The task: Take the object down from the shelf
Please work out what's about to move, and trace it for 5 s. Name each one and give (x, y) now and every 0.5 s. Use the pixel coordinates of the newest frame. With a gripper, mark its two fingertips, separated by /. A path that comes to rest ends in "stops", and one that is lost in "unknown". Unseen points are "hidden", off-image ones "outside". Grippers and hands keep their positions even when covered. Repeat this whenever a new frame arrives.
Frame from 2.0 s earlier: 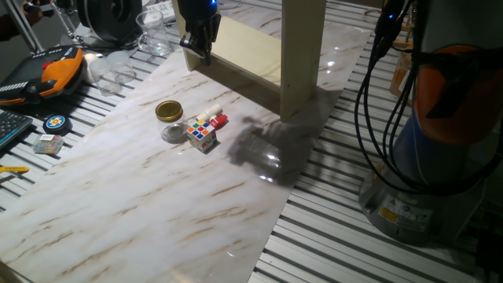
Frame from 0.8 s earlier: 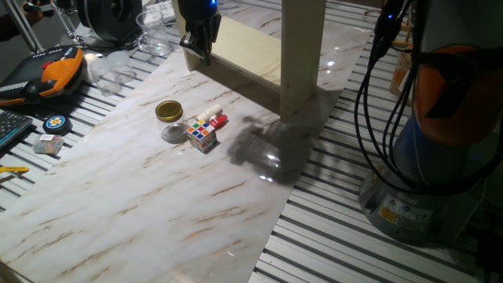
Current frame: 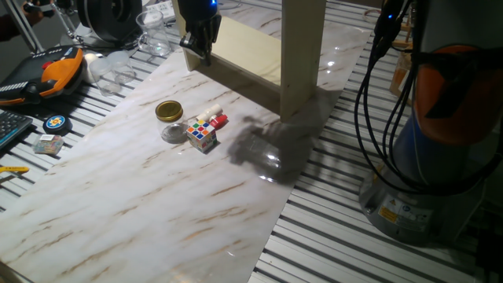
gripper: (206, 63)/(206, 63) (206, 63)/(206, 63) (207, 66)/(207, 66) (208, 73)/(208, 73) stops

